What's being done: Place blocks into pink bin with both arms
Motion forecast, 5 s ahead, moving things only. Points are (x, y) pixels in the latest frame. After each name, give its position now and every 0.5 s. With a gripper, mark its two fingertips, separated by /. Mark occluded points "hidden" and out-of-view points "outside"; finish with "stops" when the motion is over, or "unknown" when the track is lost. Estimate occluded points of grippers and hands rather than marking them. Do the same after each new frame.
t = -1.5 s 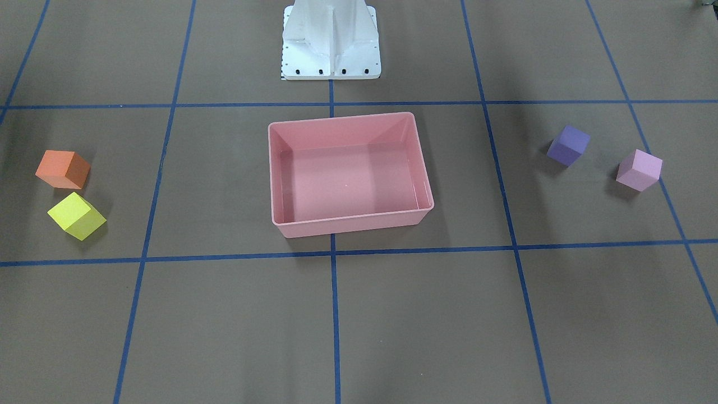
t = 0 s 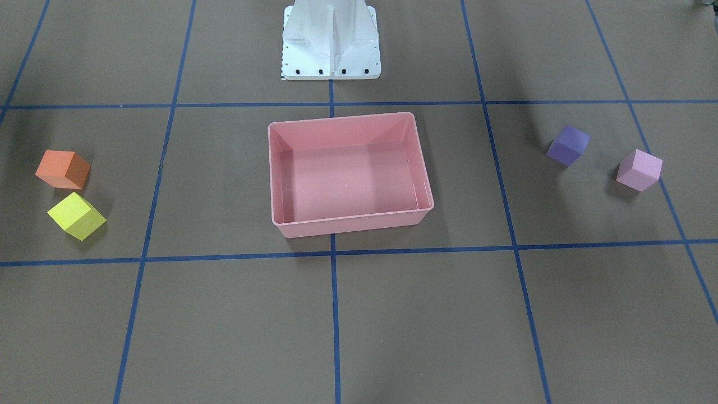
orange block: (63, 169) (63, 169) (63, 169) (63, 169) (63, 169) (64, 170) (65, 170) (73, 170) (127, 180) (198, 165) (267, 149)
robot's left gripper: outside outside/(710, 144) outside/(698, 150) outside/(698, 151) outside/(698, 151) outside/(698, 151) outside/(697, 152) (697, 161)/(659, 158) (688, 171)/(646, 163) (675, 169)/(636, 159) (667, 170)/(629, 160)
robot's right gripper: outside outside (29, 164)/outside (58, 163)/(18, 163) (68, 163)/(27, 164) (74, 163)/(34, 164) (76, 165)/(42, 166) (84, 164)/(56, 166) (134, 175)/(108, 175) (217, 163)/(192, 161) (279, 143)/(254, 142)

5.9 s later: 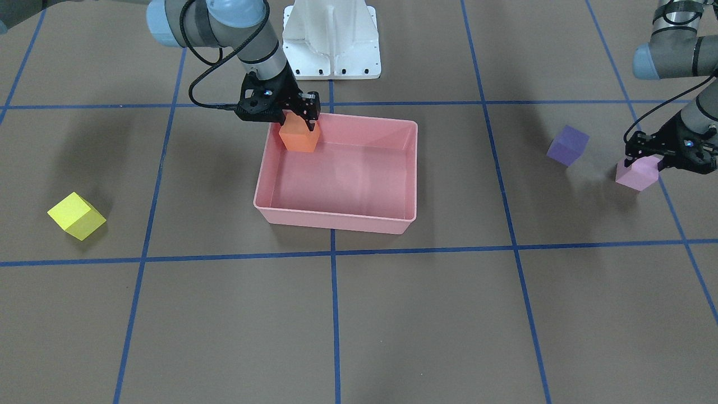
orange block: (300, 134) (304, 147) stops
yellow block: (77, 215) (77, 215) (77, 215) (77, 215) (77, 215) (77, 215) (77, 215) (77, 215) (77, 215) (77, 215) (94, 218)
light pink block: (638, 171) (635, 174) (591, 167) (521, 154) (436, 145) (369, 142) (361, 148) (353, 154) (348, 159) (345, 164) (344, 165)
robot's left gripper: (652, 172)/(628, 165) (649, 175)/(626, 168) (626, 175)/(603, 169) (557, 155)/(533, 150) (425, 133)/(399, 131) (368, 144)/(341, 145) (364, 149)/(338, 150) (364, 149)/(338, 150) (369, 147)/(332, 149) (370, 145)/(330, 147) (422, 134)/(381, 131)
robot's right gripper: (311, 131)/(288, 129) (322, 134)/(286, 132) (299, 126)/(259, 122) (213, 151)/(170, 146) (129, 185)/(80, 181) (88, 214)/(38, 208) (74, 225)/(30, 213) (81, 222)/(44, 204) (95, 216)/(61, 198) (93, 214)/(61, 197) (95, 214)/(73, 202)

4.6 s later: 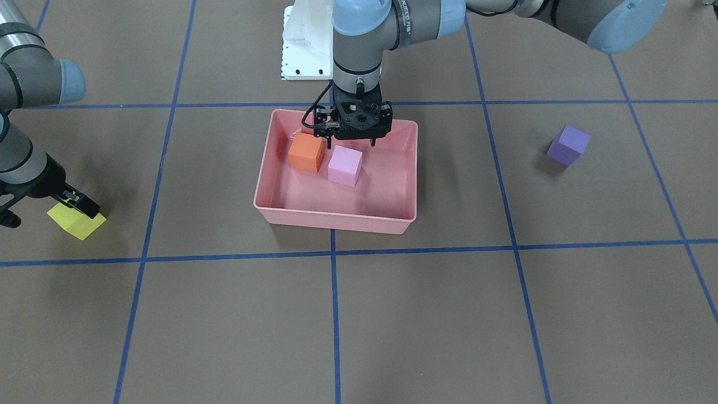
yellow block: (77, 215) (97, 218) (119, 219) (197, 185) (266, 157) (276, 162) (287, 168) (296, 173) (296, 179) (295, 184) (295, 190)
purple block: (569, 146) (569, 146) (569, 146) (569, 146) (569, 146) (569, 146) (569, 146) (568, 146) (562, 145) (555, 144) (546, 143)
robot's left gripper: (371, 145)/(331, 147) (436, 131)/(395, 128) (529, 135)/(489, 127) (619, 146)/(579, 133) (646, 157)/(607, 143) (630, 156)/(592, 143) (595, 154)/(560, 142) (587, 153)/(552, 142) (587, 154)/(552, 143) (580, 153)/(554, 145) (558, 150)/(537, 142)
robot's right gripper: (93, 214)/(62, 197) (97, 214)/(75, 202) (157, 213)/(134, 201) (239, 180)/(217, 170) (286, 148)/(263, 140) (303, 145)/(280, 138) (304, 149)/(282, 142) (311, 147)/(278, 136) (298, 152)/(259, 140) (228, 168)/(186, 157) (189, 172)/(145, 162)

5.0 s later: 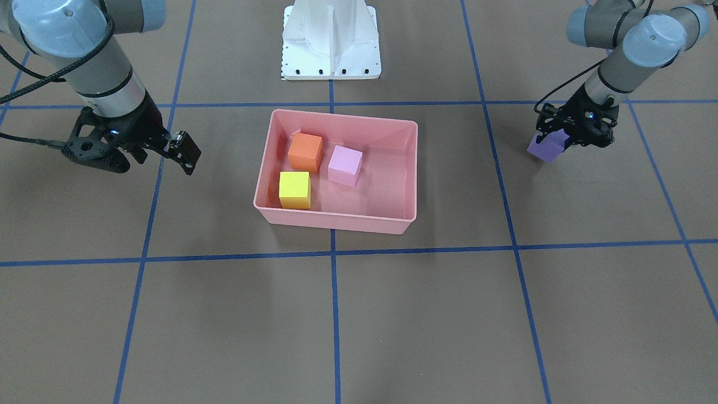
purple block: (549, 144) (480, 140) (440, 145) (404, 151) (383, 158) (383, 165) (384, 172) stops
robot's left gripper: (560, 150)/(539, 142) (494, 146)/(470, 138) (419, 141)/(393, 135) (398, 152)/(373, 148) (394, 160)/(370, 157) (395, 163)/(371, 160) (400, 161)/(364, 157) (427, 145)/(387, 139) (566, 137)/(520, 129) outside/(681, 131) outside
robot's right gripper: (191, 172)/(147, 162) (132, 179)/(83, 172) (95, 179)/(45, 173) (92, 179)/(42, 173) (92, 180)/(41, 174) (92, 181)/(42, 175) (92, 181)/(41, 175) (62, 180)/(11, 175) outside outside outside

